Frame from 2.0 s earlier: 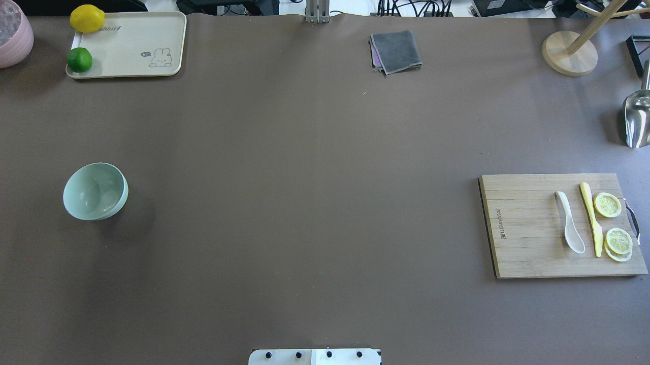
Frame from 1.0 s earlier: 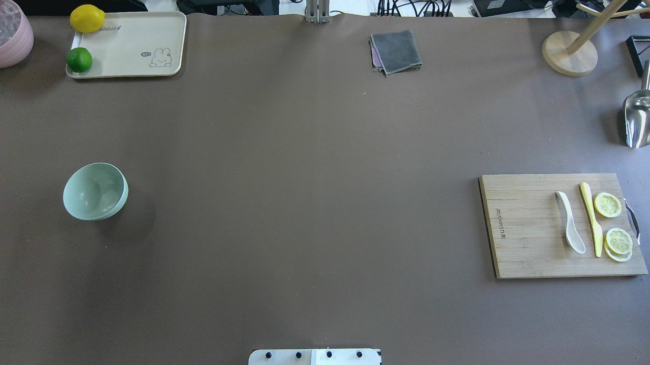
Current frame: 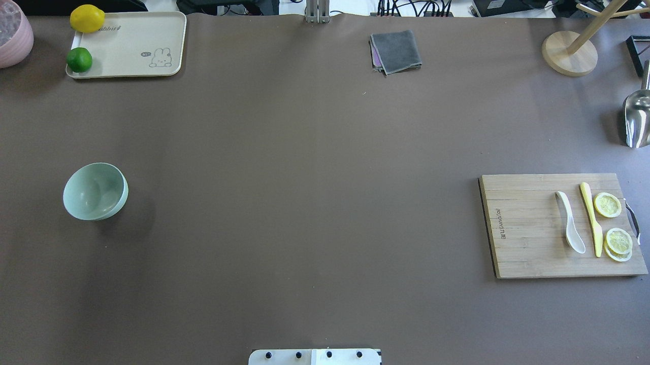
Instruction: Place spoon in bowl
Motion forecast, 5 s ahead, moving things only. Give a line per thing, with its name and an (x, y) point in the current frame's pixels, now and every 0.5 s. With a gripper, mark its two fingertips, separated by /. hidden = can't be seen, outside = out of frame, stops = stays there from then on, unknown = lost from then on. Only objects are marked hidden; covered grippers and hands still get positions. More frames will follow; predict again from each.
light green bowl: (95, 192) (95, 192) (95, 192) (95, 192) (95, 192) (99, 189) (123, 172) (205, 163) (286, 184) (307, 199) (323, 212)
robot's left gripper: outside outside outside/(23, 151) (41, 174)/(73, 177) (56, 182)/(82, 185) (71, 185)/(80, 186) (98, 172)/(99, 172) (179, 167)/(180, 167) (257, 189)/(258, 189) (287, 212)/(289, 212) (292, 215)/(294, 215)
robot's right gripper: outside outside (649, 123)/outside (629, 136)/outside (616, 144)/(647, 139) (608, 145)/(640, 140) (585, 148)/(618, 145) (547, 173)/(581, 173) (545, 197)/(579, 195) (551, 207)/(585, 205) (553, 209)/(586, 208)

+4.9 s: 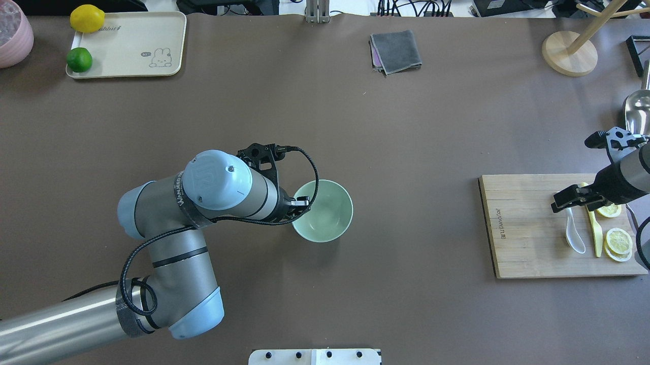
white soup spoon: (571, 224) (571, 224) (571, 224) (571, 224) (561, 218) (473, 196) (387, 204) (333, 209) stops
robot's left gripper: (292, 215)/(293, 215) (287, 211)/(299, 210) (258, 195)/(297, 188) (235, 177)/(276, 170) (214, 169)/(255, 163) (107, 153)/(145, 159) (16, 130)/(51, 141) (6, 129)/(41, 140) (2, 132)/(37, 143) outside/(8, 142) outside
robot's right gripper: (553, 209)/(586, 207) (554, 211)/(583, 210) (556, 214)/(580, 213) (559, 215)/(570, 214) (547, 207)/(553, 207) (460, 178)/(466, 179) (366, 184)/(373, 186) (333, 191)/(340, 193) (325, 175)/(357, 186) (430, 145)/(470, 153) (588, 128)/(627, 125)

